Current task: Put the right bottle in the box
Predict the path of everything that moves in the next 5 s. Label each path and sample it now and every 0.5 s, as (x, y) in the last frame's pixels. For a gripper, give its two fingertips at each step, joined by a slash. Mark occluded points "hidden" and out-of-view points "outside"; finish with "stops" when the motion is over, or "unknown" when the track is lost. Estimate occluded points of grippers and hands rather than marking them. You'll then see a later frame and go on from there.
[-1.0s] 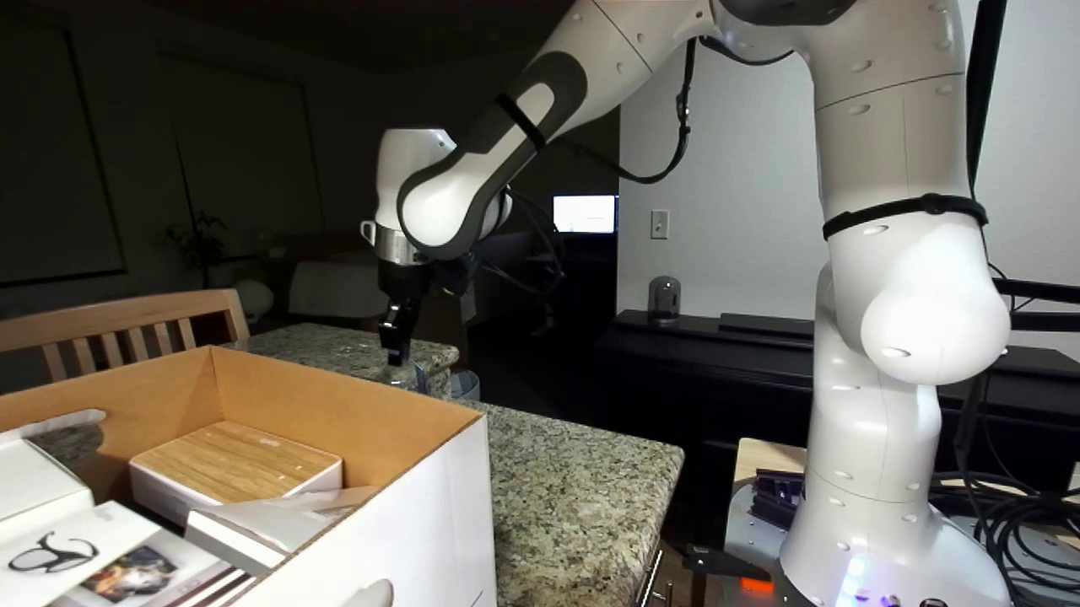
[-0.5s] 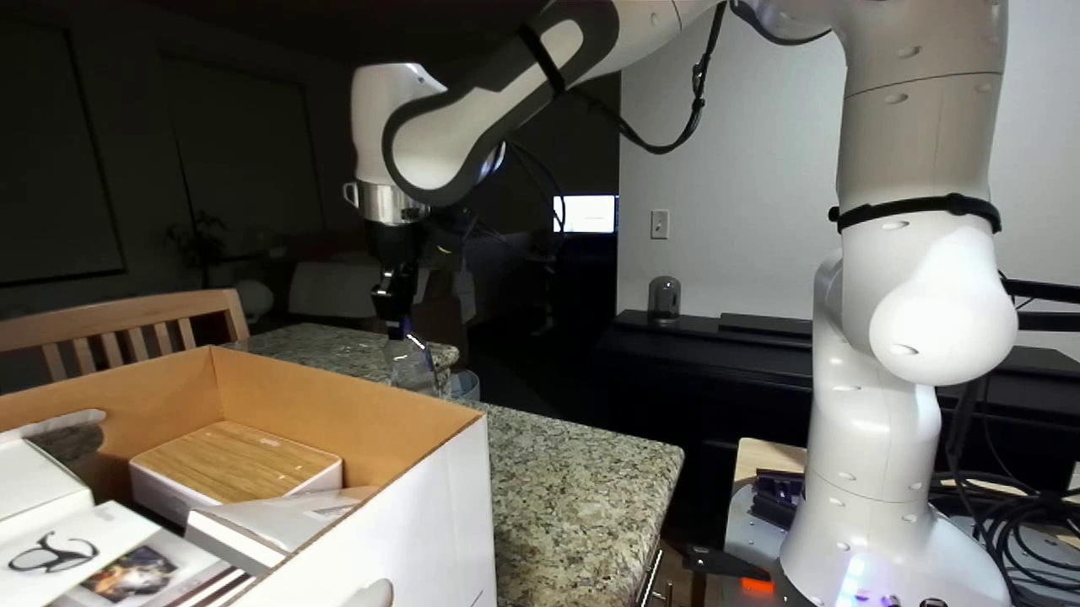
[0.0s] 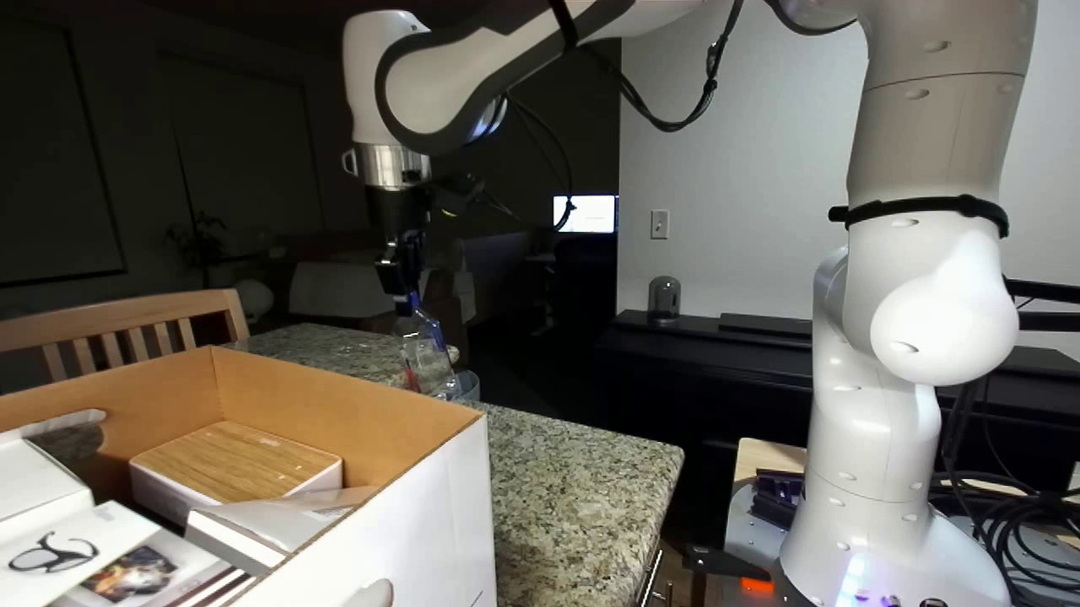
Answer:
clear water bottle with blue cap: (424, 351) (400, 328) (349, 263) (289, 212) (220, 221) (168, 269) (146, 327) (146, 359) (157, 371) (167, 382) (170, 386)
gripper: (412, 305)/(405, 315) (389, 275)/(381, 285) (335, 201)/(324, 209) (288, 142)/(275, 148) (211, 143)/(198, 147) (155, 191)/(142, 194) (136, 249)/(125, 253) (132, 293)/(122, 299) (148, 307)/(139, 313) (153, 286)/(137, 294) (160, 226)/(133, 233)

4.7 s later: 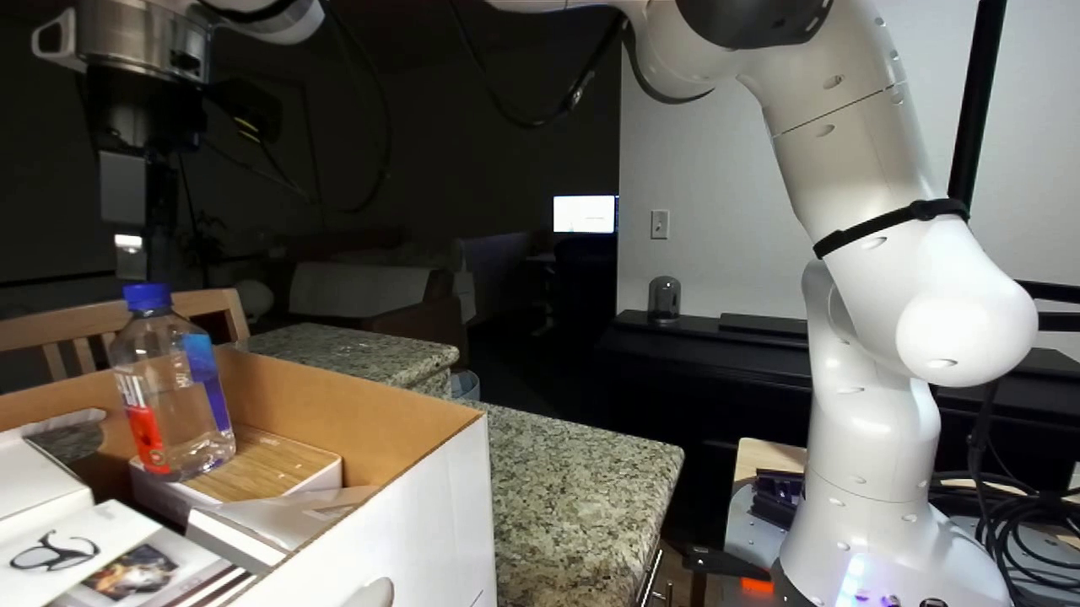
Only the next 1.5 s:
gripper: (154, 272)/(134, 280) (170, 201)/(143, 205) (253, 170)/(233, 175) (283, 178)/(267, 185)

